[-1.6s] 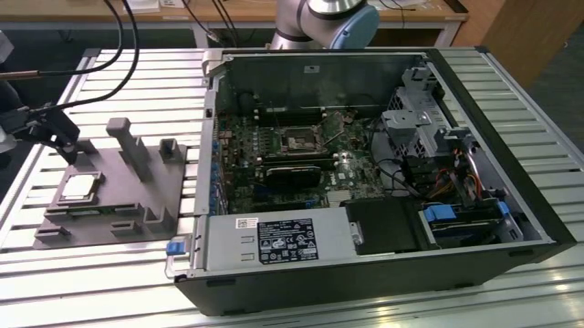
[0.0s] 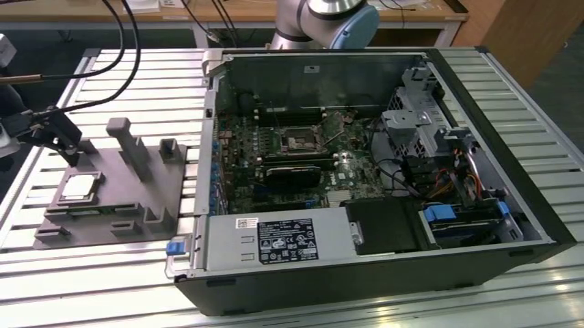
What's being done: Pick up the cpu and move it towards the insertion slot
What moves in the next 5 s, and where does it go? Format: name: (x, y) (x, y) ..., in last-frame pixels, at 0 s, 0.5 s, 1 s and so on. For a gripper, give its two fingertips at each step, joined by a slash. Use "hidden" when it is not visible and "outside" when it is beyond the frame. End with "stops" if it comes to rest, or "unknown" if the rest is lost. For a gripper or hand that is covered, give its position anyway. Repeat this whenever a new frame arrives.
gripper: (74, 164)/(14, 168) (75, 165)/(15, 169) (75, 165)/(16, 170) (75, 165)/(16, 170) (77, 167)/(18, 171) (76, 169)/(22, 173) (77, 171)/(27, 175) (77, 172)/(29, 176) stops

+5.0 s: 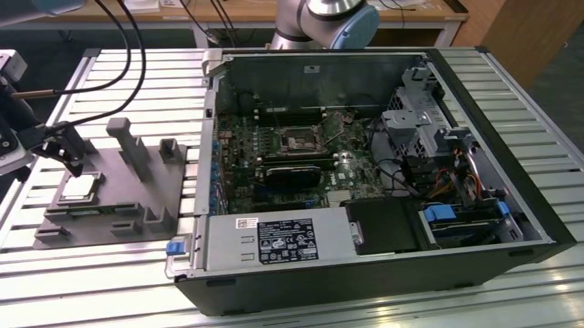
gripper: (78, 174)/(31, 178) (79, 174)/(31, 178) (79, 175)/(32, 179) (82, 177)/(35, 181) (82, 178)/(36, 182) (83, 178)/(37, 182) (85, 179)/(38, 182) stops

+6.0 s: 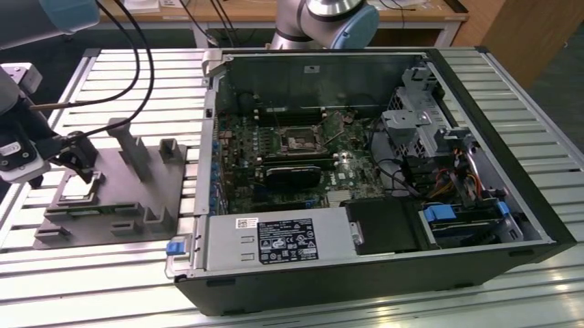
gripper: (89, 180)/(43, 184) (90, 181)/(44, 184) (90, 181)/(45, 185) (91, 182)/(46, 185) (92, 181)/(48, 185) (93, 182)/(48, 185) (94, 181)/(49, 185) (95, 181)/(51, 185) (97, 182)/(53, 185) stops

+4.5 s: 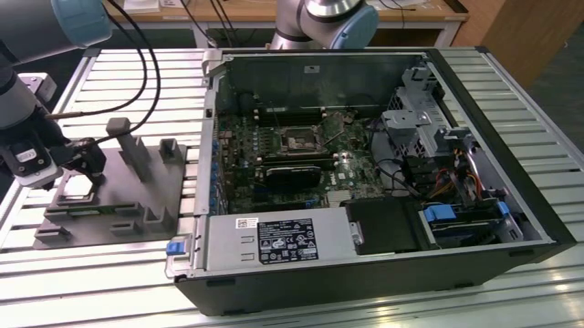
silver square CPU: (78, 187) (78, 187) (78, 187) (78, 187) (78, 187) (78, 187) (78, 187) (75, 183) (73, 181) (72, 180) (69, 179)
gripper: (98, 184)/(55, 186) (99, 185)/(56, 187) (98, 186)/(60, 188) (96, 187)/(63, 189) (97, 187)/(64, 189) (94, 188)/(68, 190) (94, 187)/(67, 189) (92, 184)/(65, 186) (91, 183)/(64, 185) stops

